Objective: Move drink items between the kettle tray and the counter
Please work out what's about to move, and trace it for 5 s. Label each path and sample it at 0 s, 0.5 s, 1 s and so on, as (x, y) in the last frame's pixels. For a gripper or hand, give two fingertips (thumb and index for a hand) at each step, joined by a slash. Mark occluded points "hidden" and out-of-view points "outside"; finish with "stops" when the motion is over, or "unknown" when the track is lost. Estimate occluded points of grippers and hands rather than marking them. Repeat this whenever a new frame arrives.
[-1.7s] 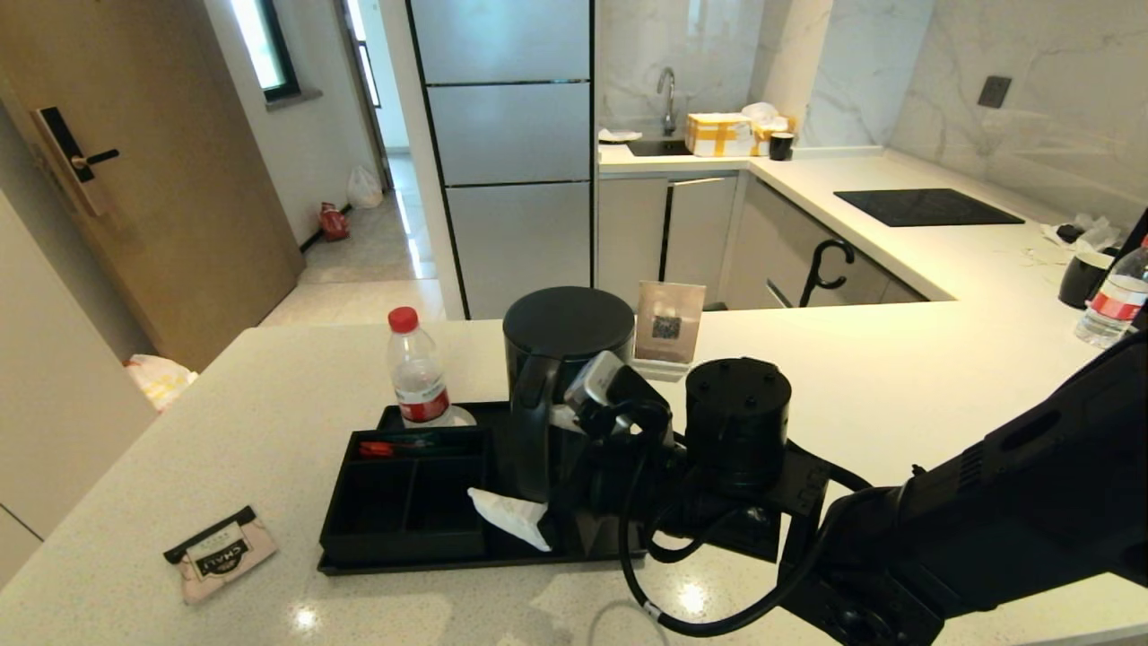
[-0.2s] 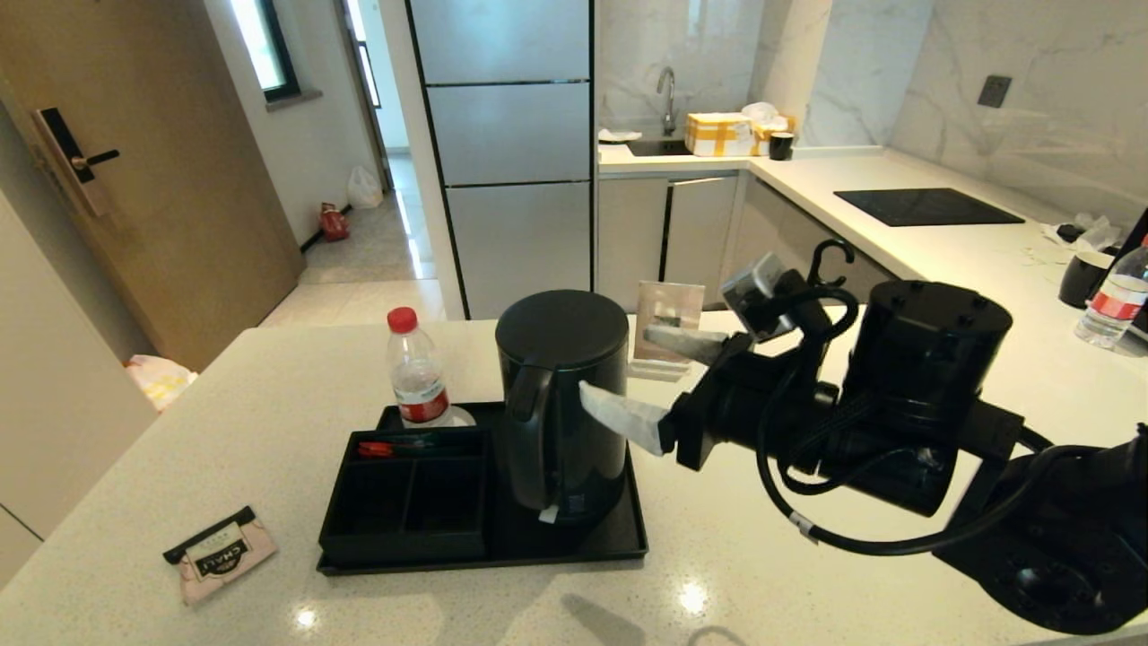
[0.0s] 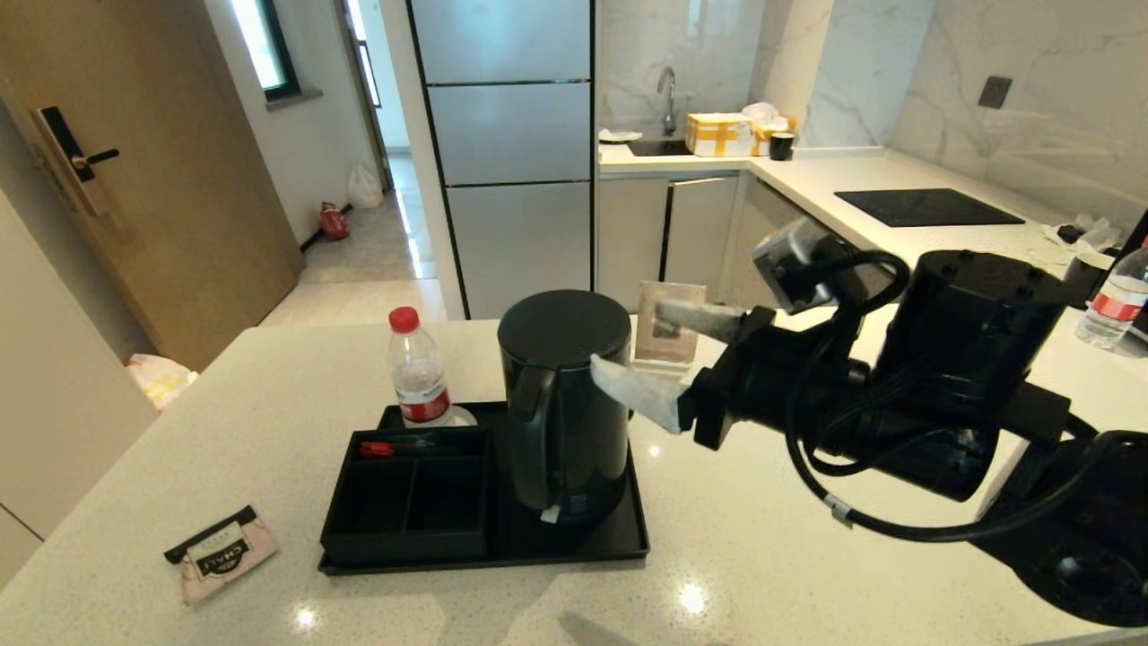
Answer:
robot's right gripper: (596, 365)/(662, 302) (749, 151)/(788, 152) (756, 167)/(758, 167) (1013, 118)/(1016, 118) outside outside outside outside stops

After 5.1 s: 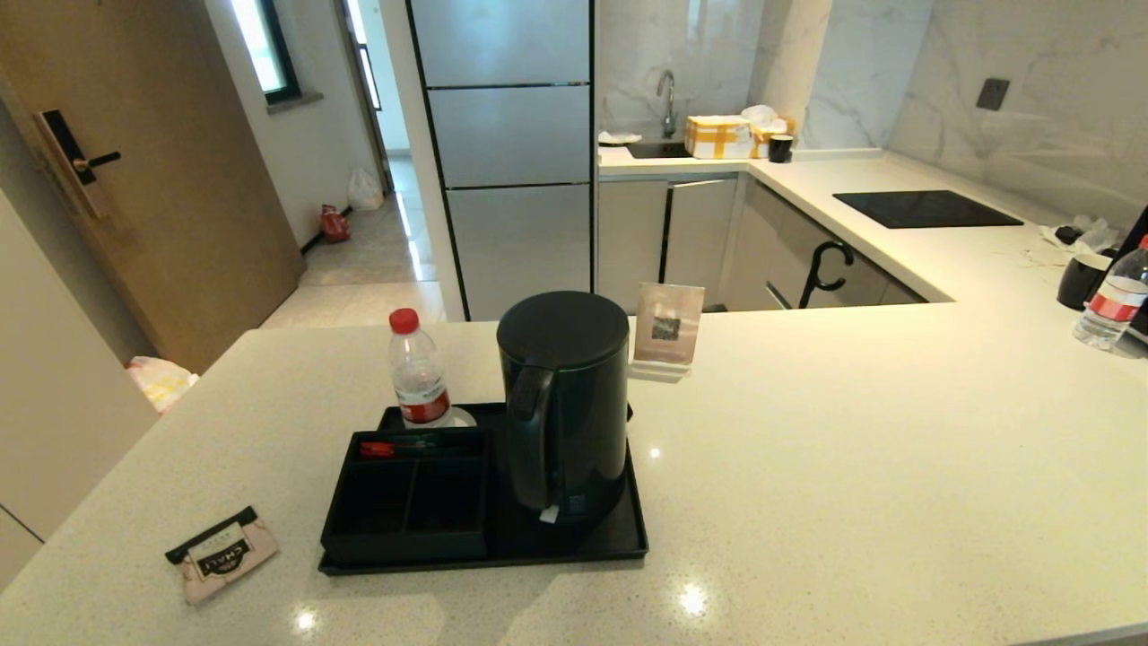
robot's left gripper: outside (77, 495)/(83, 496) (293, 415)/(296, 415) (366, 402)/(369, 402) (354, 413)/(357, 413) (277, 450)/(294, 446) (211, 505)/(288, 474) (146, 577)/(250, 523) (125, 604)/(234, 533) (155, 589)/(257, 523) (182, 570)/(274, 508)

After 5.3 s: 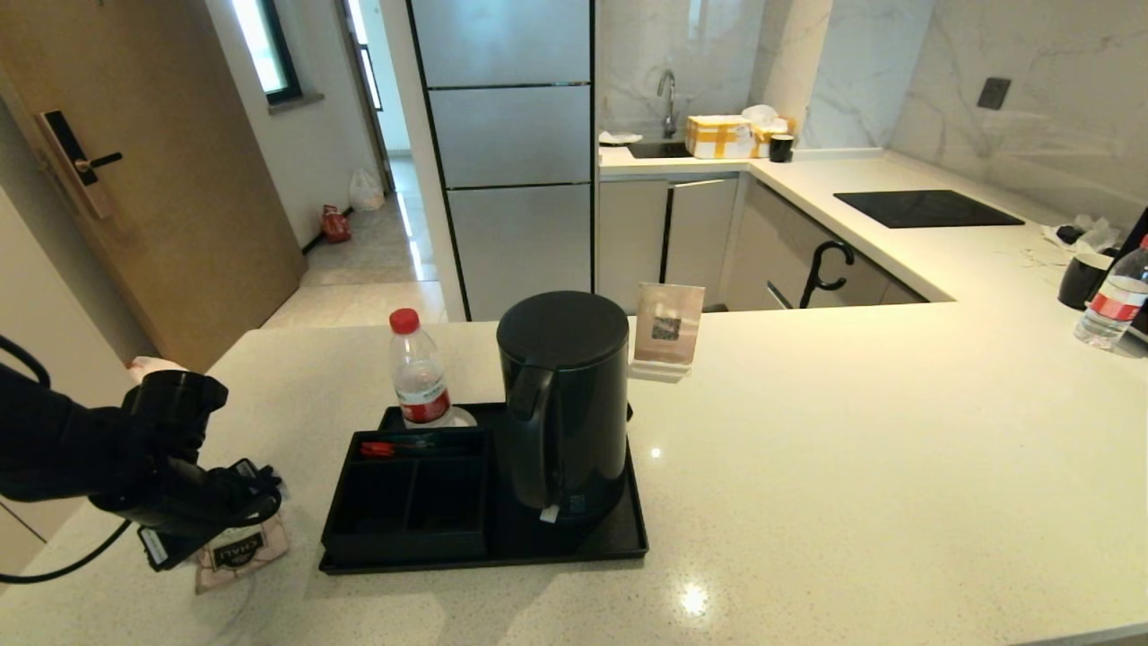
pink tea packet: (237, 547) (243, 544) (247, 541) (246, 537) (244, 533) (256, 513) (273, 485) (290, 463) (305, 500) (304, 500) (350, 480)
robot's left gripper: (209, 562)/(294, 499) (223, 564)/(303, 499) (190, 582)/(280, 520) (222, 563)/(265, 532) (242, 543)/(248, 539) (243, 482)/(248, 478) (234, 433)/(241, 429) (288, 445)/(295, 443) (307, 474)/(315, 474) (299, 466)/(306, 466) (354, 444)/(360, 444)

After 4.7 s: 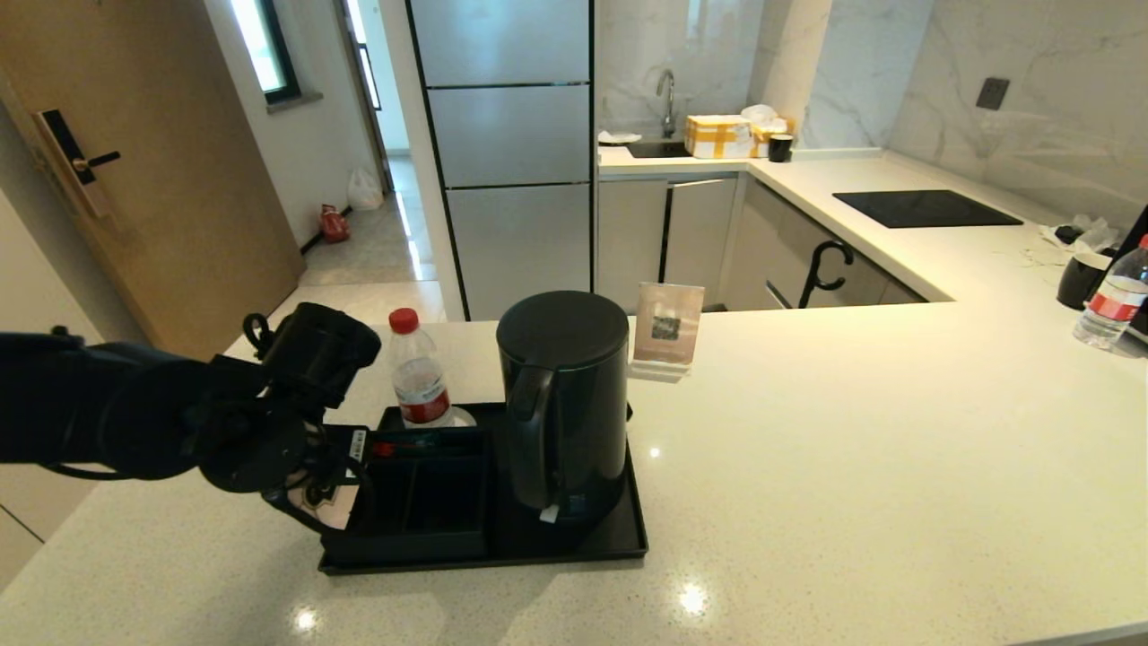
pink tea packet: (325, 488) (361, 478) (367, 485) (368, 491) stops
robot's left gripper: (315, 454)/(322, 455) (361, 448)/(367, 448) (369, 459)/(375, 460) (365, 459)/(372, 459) (365, 458)/(371, 458) (345, 454)/(390, 456) (323, 451)/(401, 453) (292, 460)/(390, 462) (278, 494)/(382, 492) (280, 511)/(381, 510) (277, 500)/(381, 496)

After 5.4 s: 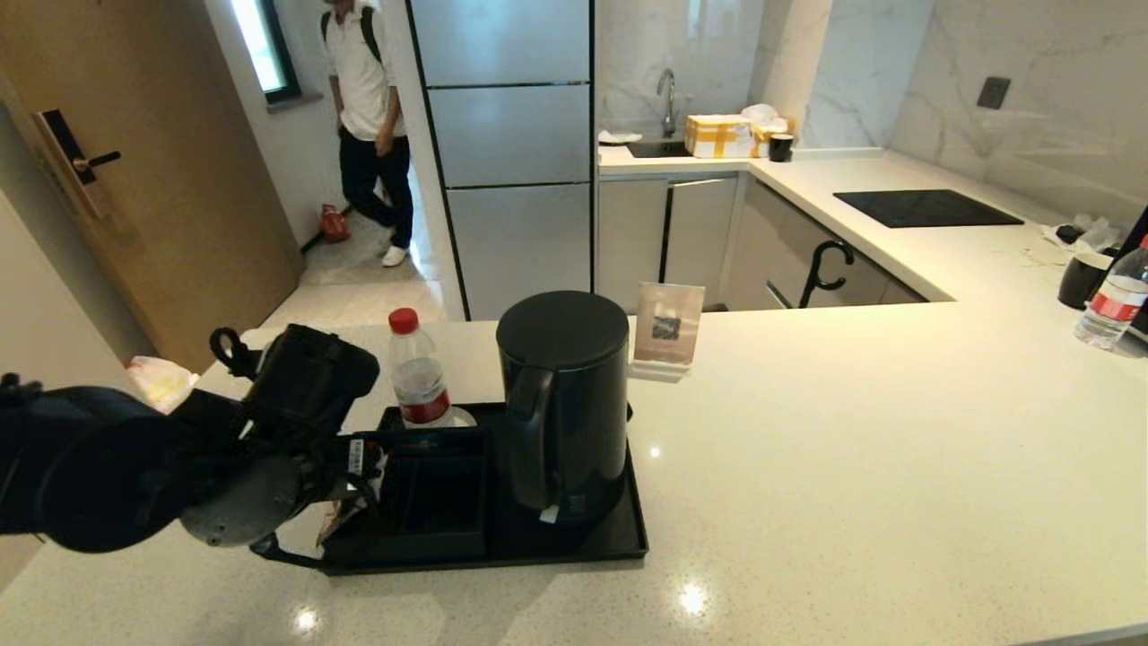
hand on the left: (343, 131)/(339, 138) (273, 159)/(267, 167) (201, 193)/(194, 202) (149, 222)/(143, 231) outside outside outside outside (83, 366)/(79, 386) (233, 295)/(237, 306) (355, 189)/(361, 194)
hand on the right: (377, 149)/(382, 154) (343, 158)/(348, 163) (307, 188)/(315, 194) (239, 255)/(251, 262) (110, 337)/(126, 343) (41, 380)/(59, 386) outside outside outside outside (246, 219)/(242, 226)
robot's left gripper: (258, 464)/(371, 455) (232, 461)/(354, 452) (193, 471)/(324, 457) (140, 523)/(221, 520) outside outside outside outside outside outside outside

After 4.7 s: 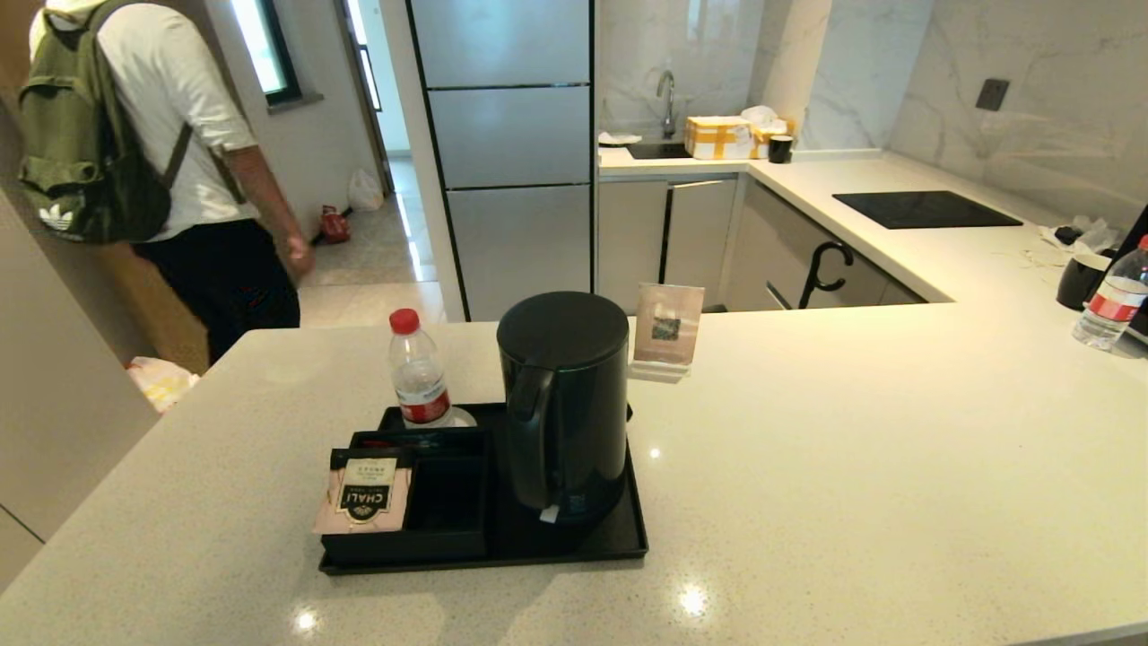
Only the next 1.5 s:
hand on the left: (301, 262)/(308, 269) (370, 175)/(375, 180) (384, 178)/(389, 183) outside
hand on the right: outside (257, 209)/(254, 217) (313, 165)/(310, 173) (352, 142)/(348, 147)

